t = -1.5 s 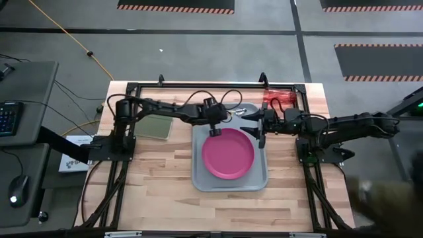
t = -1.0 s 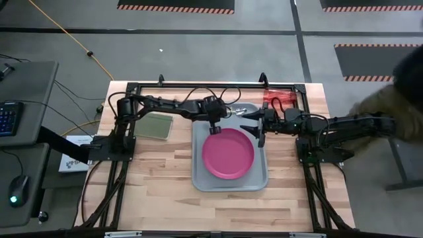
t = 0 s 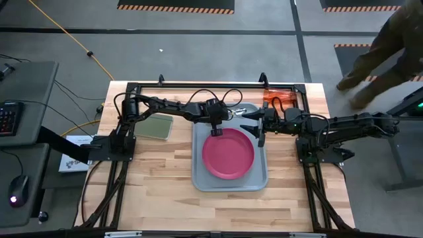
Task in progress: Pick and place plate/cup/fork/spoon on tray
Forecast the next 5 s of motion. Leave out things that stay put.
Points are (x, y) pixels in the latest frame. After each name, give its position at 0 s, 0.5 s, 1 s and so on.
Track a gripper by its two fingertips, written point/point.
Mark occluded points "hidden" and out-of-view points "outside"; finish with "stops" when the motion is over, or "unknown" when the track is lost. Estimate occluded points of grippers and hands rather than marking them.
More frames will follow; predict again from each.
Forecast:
robot's left gripper: (221, 118)/(221, 118) (221, 118)/(221, 118) (222, 117)/(222, 118) (222, 117)/(222, 118) (222, 117)/(222, 118) (221, 117)/(221, 118) (221, 117)/(221, 118) (220, 114)/(221, 120) (211, 99)/(213, 106) (201, 94)/(205, 101) (188, 104)/(191, 110)
robot's right gripper: (241, 125)/(242, 116) (241, 125)/(242, 117) (241, 125)/(242, 117) (241, 125)/(242, 117) (241, 125)/(242, 117) (241, 125)/(242, 117) (241, 125)/(242, 117) (241, 125)/(242, 117) (241, 126)/(242, 117) (241, 127)/(242, 118) (244, 111)/(249, 104)

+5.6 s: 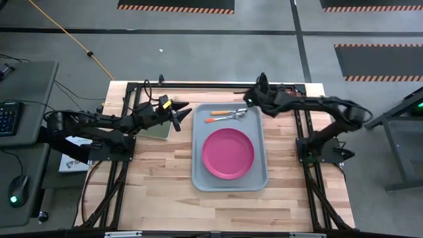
translucent red cup: (280, 97) (280, 97) (280, 97) hidden hidden hidden (267, 146) (264, 171) (262, 166) stops
robot's right gripper: (259, 91)/(267, 88) (262, 92)/(270, 89) (267, 92)/(275, 90) (272, 93)/(278, 91) (278, 92)/(279, 92) (276, 95)/(276, 95) (271, 136)/(271, 136) (268, 161)/(268, 161) (267, 158)/(267, 158) (263, 155)/(263, 155) (265, 160)/(265, 160)

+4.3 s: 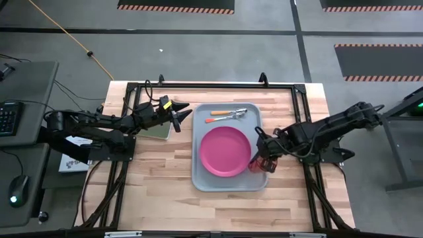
robot's right gripper: (265, 154)/(265, 154) (265, 159)/(265, 159) (264, 162)/(264, 162) (261, 161)/(261, 161) (260, 162)/(261, 160) (259, 164)/(262, 157) (258, 156)/(261, 147) (272, 136)/(276, 127) (254, 130)/(256, 120) (250, 115)/(253, 107) (250, 119)/(252, 111)

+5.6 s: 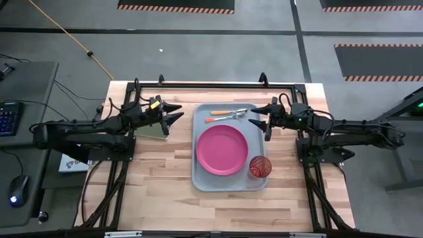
robot's left gripper: (182, 107)/(184, 113) (183, 121)/(184, 127) (177, 130)/(178, 134) (170, 134)/(170, 134) (166, 130)/(166, 130) (168, 134)/(168, 134) stops
robot's right gripper: (249, 119)/(251, 111) (249, 119)/(251, 110) (249, 119)/(251, 111) (249, 119)/(251, 111) (249, 119)/(251, 111) (249, 119)/(251, 111) (252, 117)/(254, 110) (260, 128)/(260, 127) (270, 129)/(270, 129) (267, 134)/(267, 134) (266, 134)/(266, 134)

